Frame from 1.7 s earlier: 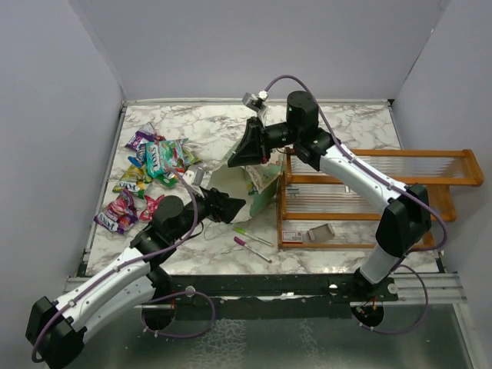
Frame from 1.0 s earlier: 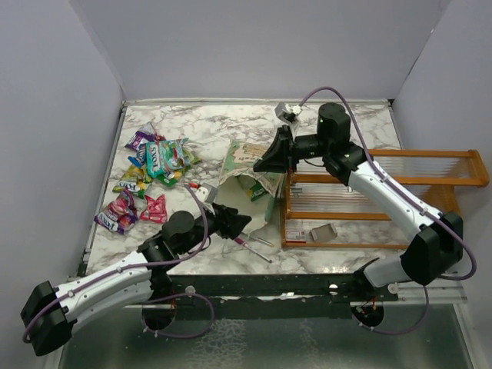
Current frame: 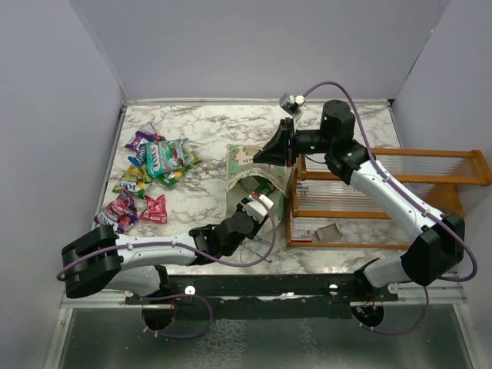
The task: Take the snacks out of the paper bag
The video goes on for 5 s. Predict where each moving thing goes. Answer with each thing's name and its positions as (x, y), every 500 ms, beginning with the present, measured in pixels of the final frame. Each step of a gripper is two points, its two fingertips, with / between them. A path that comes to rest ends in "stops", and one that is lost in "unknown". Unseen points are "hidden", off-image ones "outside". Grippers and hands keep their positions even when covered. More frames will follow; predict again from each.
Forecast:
green paper bag: (256, 187) (256, 186) (257, 185) (259, 184) (261, 182) (258, 181) (251, 194) (249, 207) (245, 192) (234, 165) (245, 148)
green and yellow snack packet: (259, 183) (259, 178) (260, 174) (260, 172) (261, 170) (259, 168) (256, 182) (255, 194) (251, 192) (218, 169) (190, 163)
robot's left gripper: (253, 209)/(261, 215) (252, 195)/(258, 200) (256, 190)/(264, 196) (255, 189)/(269, 199) (256, 187)/(269, 196) (256, 189)/(257, 189) (252, 187)/(252, 187) (247, 190)/(247, 190) (244, 183)/(244, 183) (200, 152)/(200, 153) (176, 154)/(176, 154)
robot's right gripper: (254, 158)/(254, 157) (253, 152)/(253, 152) (253, 149)/(253, 149) (252, 148)/(252, 148) (253, 148)/(253, 147) (253, 148)/(253, 147) (253, 147)/(253, 147) (246, 148)/(246, 148) (236, 129)/(236, 129) (232, 105)/(232, 105) (273, 90)/(274, 90)

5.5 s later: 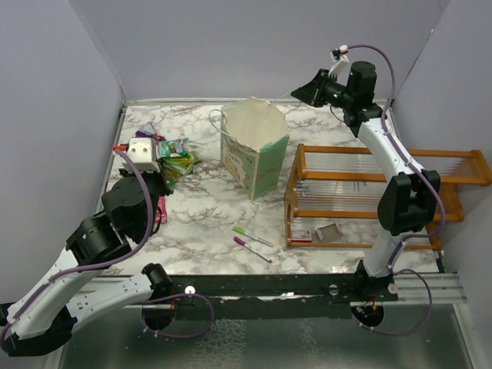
green and yellow snack packet: (176, 166) (173, 174) (172, 181) (171, 184) (168, 185) (168, 185) (168, 185) (166, 187) stops
robot's left gripper: (162, 160)/(162, 160) (177, 173)/(178, 173) (169, 180)/(170, 180) (148, 185)/(154, 182) (124, 169)/(149, 153) (107, 81)/(145, 72) (113, 63)/(156, 66) (125, 59)/(169, 66) (125, 62)/(169, 70) stops
robot's right gripper: (290, 94)/(291, 94) (287, 92)/(298, 91) (294, 90)/(311, 86) (296, 94)/(313, 89) (301, 94)/(318, 87) (339, 92)/(364, 77) (370, 97)/(403, 82) (371, 91)/(407, 80) (363, 91)/(399, 81) stops

